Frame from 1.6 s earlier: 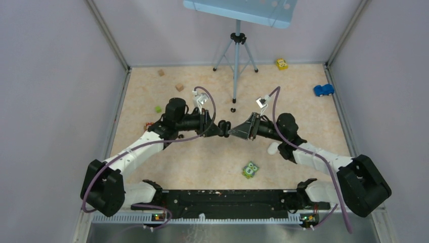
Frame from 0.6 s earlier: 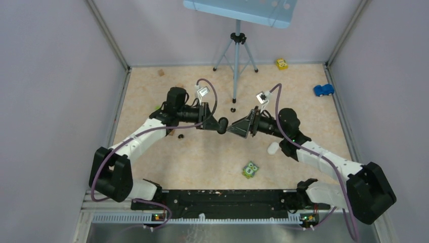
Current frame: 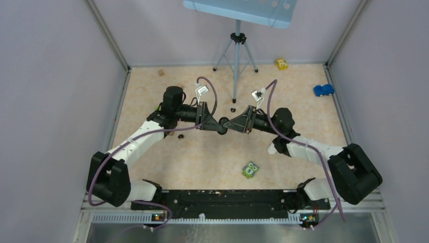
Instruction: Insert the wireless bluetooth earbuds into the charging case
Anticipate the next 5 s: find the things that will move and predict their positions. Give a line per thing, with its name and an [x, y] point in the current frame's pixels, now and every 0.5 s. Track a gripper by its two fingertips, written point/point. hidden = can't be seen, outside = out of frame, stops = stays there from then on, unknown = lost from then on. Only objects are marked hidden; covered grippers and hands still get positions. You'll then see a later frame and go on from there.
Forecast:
robot's left gripper: [222, 129]/[223, 129] [212, 124]/[221, 128] [202, 116]/[213, 136] [211, 115]/[220, 136] [222, 117]/[228, 139] [229, 119]/[232, 133] [231, 124]/[232, 131] [233, 125]/[233, 130] [233, 128]/[233, 132] [227, 127]/[228, 132] [218, 121]/[221, 125]
robot's right gripper: [223, 124]/[224, 124] [228, 123]/[228, 123] [228, 127]/[228, 129] [230, 120]/[230, 122] [232, 120]/[232, 122] [233, 121]/[232, 123] [234, 124]/[233, 126] [235, 125]/[235, 127] [237, 122]/[236, 131] [243, 124]/[247, 136] [253, 124]/[262, 123]

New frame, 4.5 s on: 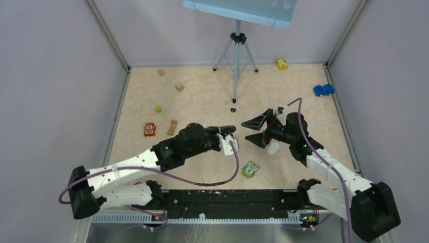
black charging case: [229, 129] [230, 130] [231, 131] [231, 132] [232, 134] [233, 135] [233, 136] stops
robot's left gripper: [228, 128]/[229, 133] [217, 121]/[220, 125] [231, 137]/[232, 138] stops
robot's right gripper: [242, 124]/[245, 136] [254, 124]/[263, 123] [245, 127]/[252, 122] [237, 135]/[238, 130] [236, 137]/[236, 134] [236, 137]/[236, 136] [236, 136]/[235, 135] stops

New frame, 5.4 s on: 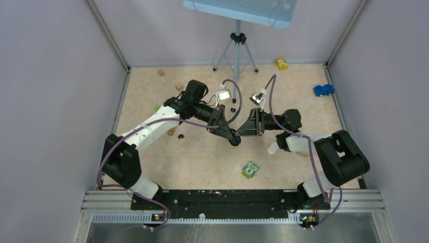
black charging case: [234, 138] [233, 138] [232, 138] [232, 138] [231, 138] [231, 138] [231, 138] [231, 139] [227, 146] stops
robot's left gripper: [233, 136]/[233, 137] [233, 136]/[233, 137] [232, 135]/[232, 137] [232, 136]/[231, 138] [230, 136]/[230, 138] [230, 137]/[230, 139] [229, 138]/[229, 140] [229, 138]/[229, 140] [225, 144]/[224, 148] stops
robot's right gripper: [234, 134]/[234, 134] [236, 134]/[234, 135] [237, 135]/[233, 135] [231, 131]/[231, 126] [230, 135]/[231, 131] [233, 134]/[234, 131] [235, 131]/[236, 128] [236, 132]/[238, 129] [241, 139]/[238, 134] [236, 143]/[232, 137] [230, 142]/[227, 141]

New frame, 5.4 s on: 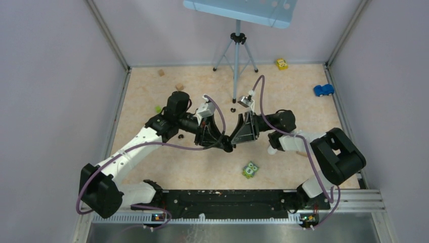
black charging case: [228, 144] [227, 144] [227, 144] [229, 141] [232, 138] [240, 135] [248, 134] [249, 134] [251, 135] [253, 137] [255, 138]
robot's left gripper: [226, 143]/[225, 147] [226, 143]/[224, 147] [225, 142]/[224, 148] [221, 127]/[221, 147] [202, 108]/[215, 122] [191, 113]/[209, 115] [180, 134]/[189, 133] [178, 135]/[186, 134] [190, 142]/[198, 142] [197, 135]/[210, 138] [197, 135]/[206, 137]
robot's right gripper: [230, 142]/[227, 142] [228, 143]/[227, 142] [228, 142]/[226, 142] [227, 141]/[225, 141] [226, 130]/[228, 130] [245, 130]/[247, 130] [248, 132]/[250, 133] [251, 134]/[254, 135] [257, 138]/[260, 139] stops

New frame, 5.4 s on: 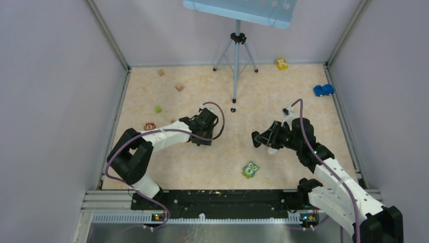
black charging case: [256, 139] [256, 140] [255, 141] [254, 142] [254, 144] [253, 145] [253, 146] [252, 147] stops
robot's left gripper: [200, 142]/[208, 143] [198, 141]/[205, 142] [195, 142]/[200, 142] [191, 146]/[193, 146] [190, 146]/[193, 146] [192, 143]/[192, 143] [192, 144]/[192, 144] [205, 137]/[205, 138] [198, 148]/[200, 148] [195, 145]/[198, 146] [200, 144]/[204, 145]
robot's right gripper: [256, 138]/[259, 138] [256, 140]/[258, 140] [255, 143]/[258, 143] [254, 142]/[256, 143] [254, 143]/[256, 144] [254, 144]/[256, 145] [254, 144]/[256, 145] [253, 146]/[255, 147] stops

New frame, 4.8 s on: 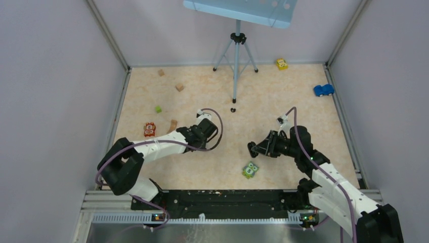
black earbud: hidden hidden hidden hidden hidden hidden hidden [229, 137] [237, 138] [236, 146] [235, 148]
robot's left gripper: [196, 144]/[200, 145] [199, 145]/[202, 146] [197, 144]/[200, 145] [195, 146]/[197, 146] [192, 148]/[194, 148] [195, 147]/[195, 147] [204, 140]/[204, 140] [229, 139]/[229, 139] [237, 138]/[237, 138] [235, 147]/[235, 147] [234, 148]/[234, 148]

